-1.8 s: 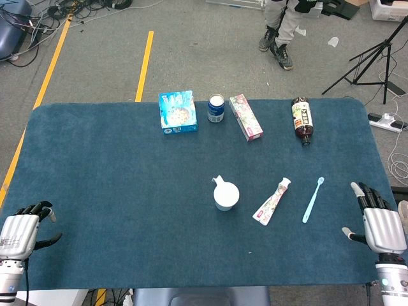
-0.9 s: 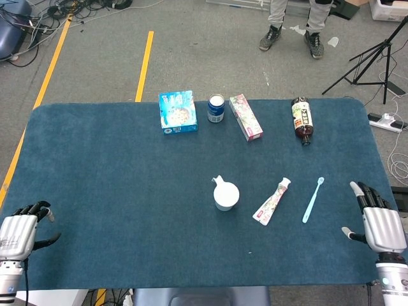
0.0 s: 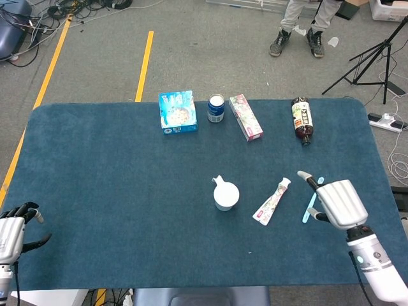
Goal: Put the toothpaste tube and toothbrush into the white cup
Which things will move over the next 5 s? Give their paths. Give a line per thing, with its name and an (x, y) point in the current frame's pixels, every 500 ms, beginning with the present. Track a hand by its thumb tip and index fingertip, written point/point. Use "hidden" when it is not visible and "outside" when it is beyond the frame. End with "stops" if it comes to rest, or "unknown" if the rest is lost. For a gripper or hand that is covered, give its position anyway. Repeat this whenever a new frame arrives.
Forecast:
white cup: (226, 194) (226, 194) (226, 194) (226, 194) (226, 194) (225, 194) (227, 190) (233, 191) (239, 197) (246, 215) (251, 221)
left robot hand: (51, 234)/(43, 222) (44, 236)/(34, 224) (40, 237)/(29, 225) (36, 238)/(26, 226) (31, 237)/(19, 226) (27, 237)/(14, 226) stops
right robot hand: (309, 209)/(298, 173) (277, 202)/(261, 172) (256, 203)/(239, 178) (244, 206)/(228, 184) (236, 207)/(223, 189) (233, 205)/(222, 191) (232, 203)/(225, 191) (237, 203)/(231, 192) (244, 209)/(238, 197) (251, 227)/(245, 216) (256, 233)/(249, 224)

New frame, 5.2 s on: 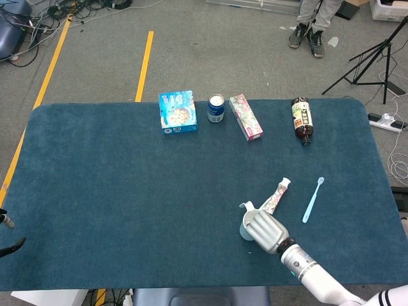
right robot hand: (257, 235)/(250, 226) (258, 237)/(251, 228) (260, 237)/(248, 227) (273, 225)/(260, 207) (292, 197)/(280, 174) (293, 184)/(283, 163) (289, 187)/(279, 168) (287, 192)/(277, 175) (283, 194)/(274, 180) (282, 194)/(275, 182) (282, 194)/(276, 184)

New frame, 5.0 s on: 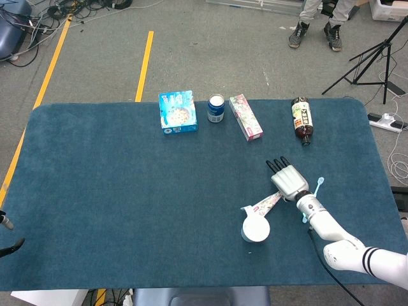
toothpaste tube: (270, 201) (267, 199) (269, 192) (269, 195) (269, 206) (268, 218) (268, 223) (263, 224) (260, 226) stops
right robot hand: (282, 194)/(276, 184) (279, 194)/(275, 184) (275, 193)/(273, 183) (275, 199)/(273, 187) (276, 211)/(274, 200) (274, 222)/(271, 211) (273, 226)/(270, 215) (267, 226)/(263, 215) (266, 228)/(261, 217) (265, 228)/(260, 217) (265, 229)/(257, 217)

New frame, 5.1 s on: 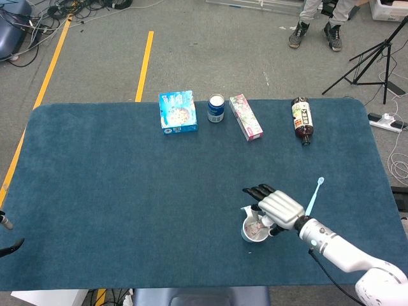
right robot hand: (265, 229)/(257, 217) (265, 233)/(249, 210) (269, 235)/(245, 200) (278, 228)/(253, 186) (309, 206)/(293, 160) (328, 199)/(316, 156) (325, 209)/(313, 170) (321, 215)/(308, 178) (317, 217)/(303, 181) (311, 216)/(297, 181) (304, 214)/(289, 179)

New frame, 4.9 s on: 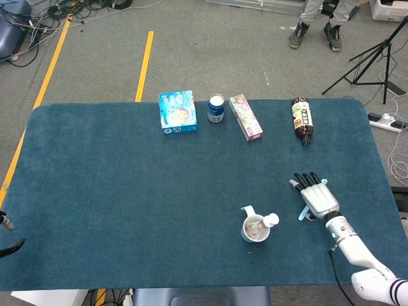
light blue toothbrush: (312, 200) (312, 200) (312, 200) (312, 200) (312, 200) (312, 200) (312, 200) (312, 200) (312, 201) (311, 197) (311, 191)
right robot hand: (306, 215)/(290, 180) (297, 209)/(283, 175) (295, 205)/(283, 170) (300, 204)/(289, 175) (297, 206)/(295, 191) (298, 207)/(297, 196) (298, 206)/(298, 197) (297, 206)/(297, 199) (297, 205)/(297, 199) (296, 202)/(296, 195) (295, 196)/(296, 189)

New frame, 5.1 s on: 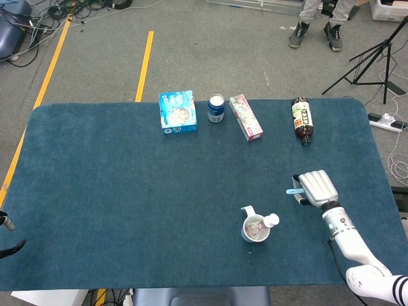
light blue toothbrush: (310, 189) (307, 178) (288, 179) (262, 190) (246, 203) (246, 215) (250, 224) (256, 228) (262, 228) (267, 227) (264, 225)
right robot hand: (295, 195)/(296, 188) (291, 184)/(291, 177) (271, 189)/(271, 181) (248, 204)/(245, 195) (233, 218)/(230, 209) (233, 231)/(229, 222) (236, 240)/(232, 231) (242, 243)/(238, 234) (248, 244)/(244, 235) (254, 246)/(249, 236) (252, 245)/(244, 232)

